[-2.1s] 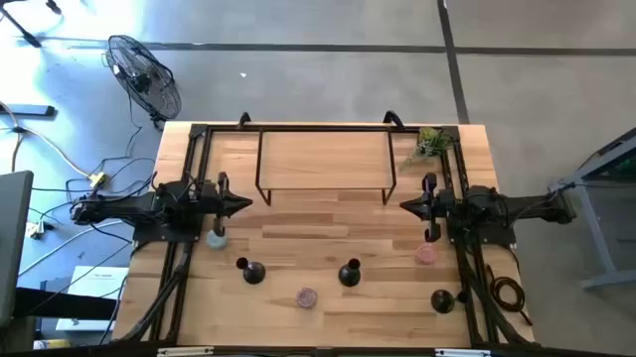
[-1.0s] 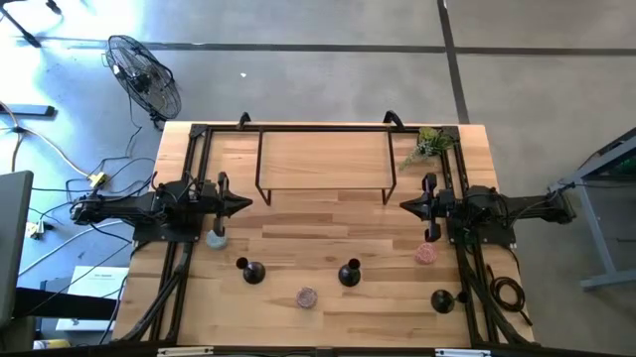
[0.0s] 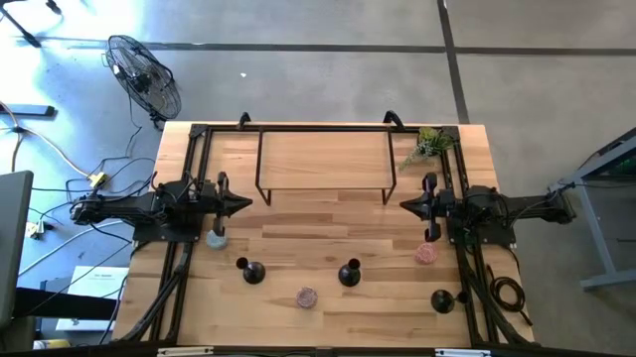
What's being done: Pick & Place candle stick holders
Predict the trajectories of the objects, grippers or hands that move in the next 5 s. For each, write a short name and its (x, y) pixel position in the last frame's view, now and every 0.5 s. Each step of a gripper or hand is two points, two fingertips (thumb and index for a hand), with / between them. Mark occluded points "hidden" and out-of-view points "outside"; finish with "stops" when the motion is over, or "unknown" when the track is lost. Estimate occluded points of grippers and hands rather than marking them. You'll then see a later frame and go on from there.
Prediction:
robot's left gripper: (253, 203)/(253, 203) (252, 194)/(252, 198) (249, 183)/(251, 197) (244, 172)/(249, 184) (248, 180)/(250, 193) (245, 182)/(245, 197) (259, 202)/(256, 218) (241, 228)/(239, 245) (240, 246)/(240, 263) stops
robot's right gripper: (400, 202)/(400, 202) (402, 205)/(402, 203) (407, 203)/(406, 199) (407, 197)/(406, 194) (407, 192)/(407, 189) (396, 185)/(396, 185) (390, 187)/(391, 186) (390, 189)/(390, 189) (389, 190)/(389, 189) (387, 191)/(387, 191) (380, 198)/(380, 197)

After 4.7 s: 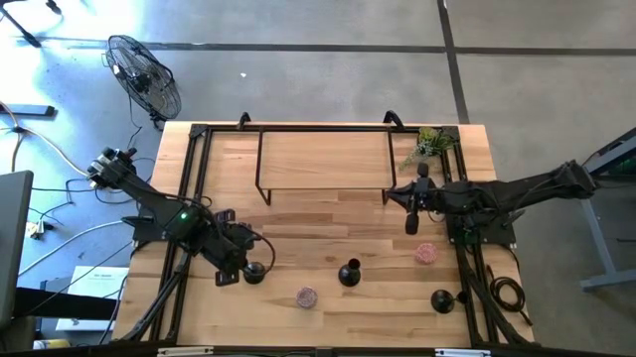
black metal candlestick holder: (251, 271) (251, 270) (251, 270) (252, 268) (253, 259) (255, 250) (272, 222) (289, 176) (275, 123) (277, 131) (279, 139)
robot's left gripper: (243, 243)/(244, 261) (243, 248)/(244, 265) (244, 248)/(245, 265) (242, 248)/(244, 264) (245, 254)/(245, 262) (247, 253)/(247, 254) (261, 238)/(261, 239) (264, 162)/(265, 163) (255, 110)/(255, 111) (263, 105)/(264, 106) (265, 124)/(265, 125)
robot's right gripper: (383, 194)/(384, 193) (380, 201)/(380, 201) (382, 207)/(382, 206) (384, 211)/(384, 210) (386, 210)/(386, 209) (386, 208)/(386, 207) (386, 208)/(386, 207) (386, 208)/(386, 208) (386, 204)/(386, 204) stops

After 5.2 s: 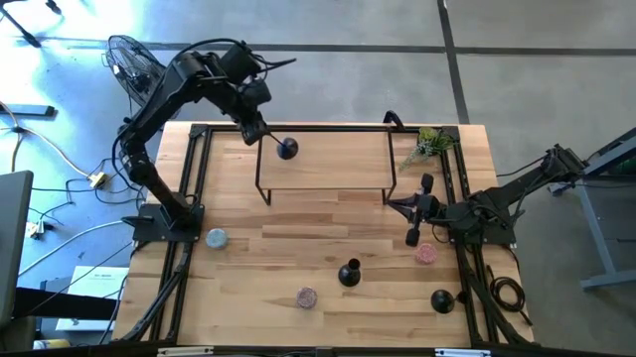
robot's left gripper: (266, 127)/(266, 128) (265, 128)/(265, 129) (263, 127)/(264, 128) (262, 133)/(263, 134) (261, 127)/(264, 133) (259, 122)/(264, 134) (254, 112)/(262, 126) (255, 94)/(263, 109) (237, 130)/(237, 149) (229, 183)/(232, 200) (214, 217)/(222, 231)

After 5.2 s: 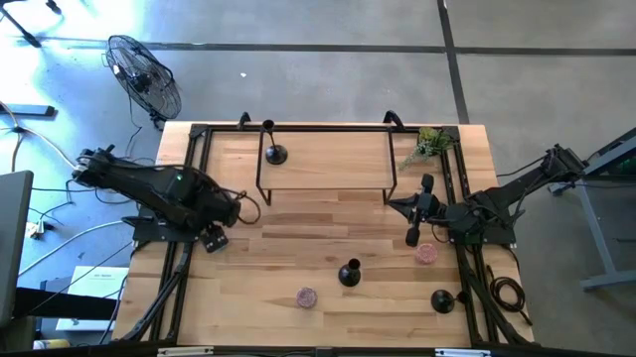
robot's left gripper: (206, 223)/(214, 238) (208, 222)/(216, 237) (207, 220)/(215, 235) (209, 215)/(218, 230) (208, 214)/(218, 229) (201, 216)/(216, 238) (213, 218)/(227, 239) (208, 221)/(221, 242) (211, 227)/(222, 249) stops

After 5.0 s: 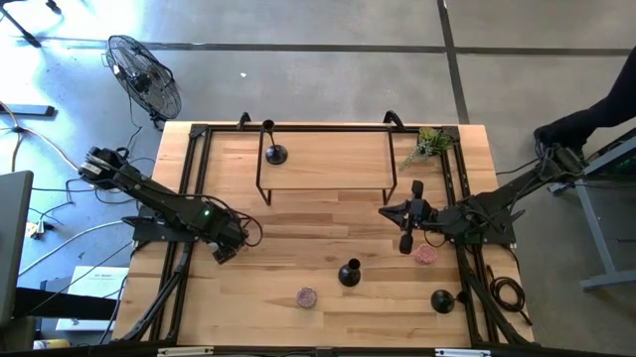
light blue glass candle holder: (217, 239) (217, 239) (217, 239) (217, 239) (217, 239) hidden hidden hidden (266, 192) (282, 173) (282, 164)
hand on the left: outside outside outside (548, 37)/(542, 36) (527, 37)/(521, 36) outside outside outside outside outside outside
hand on the right: outside outside outside (616, 71)/(618, 79) (570, 75)/(570, 83) (513, 62)/(516, 69) (456, 50)/(461, 55) (415, 51)/(419, 56) (339, 43)/(342, 48) (263, 15)/(267, 21) (197, 9)/(201, 14)
robot's left gripper: (213, 229)/(224, 249) (212, 228)/(224, 249) (214, 228)/(225, 249) (215, 230)/(223, 246) (216, 231)/(224, 246) (218, 228)/(225, 244) (229, 223)/(235, 242) (252, 210)/(256, 230) (261, 185)/(265, 204) (279, 165)/(283, 184) (281, 156)/(284, 174)

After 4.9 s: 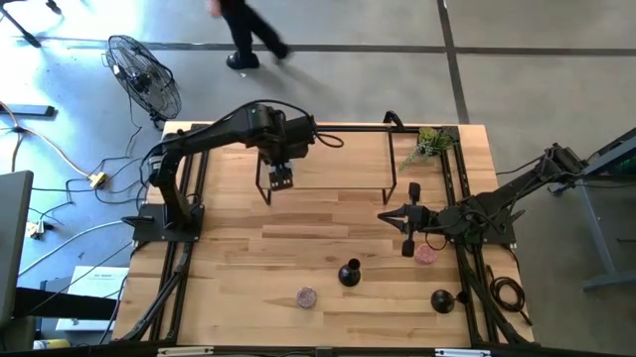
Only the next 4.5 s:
hand on the right: (210, 11)/(214, 17) (146, 2)/(150, 4) outside (56, 23)/(62, 28) (49, 33)/(57, 38) (56, 32)/(65, 38) outside outside outside outside

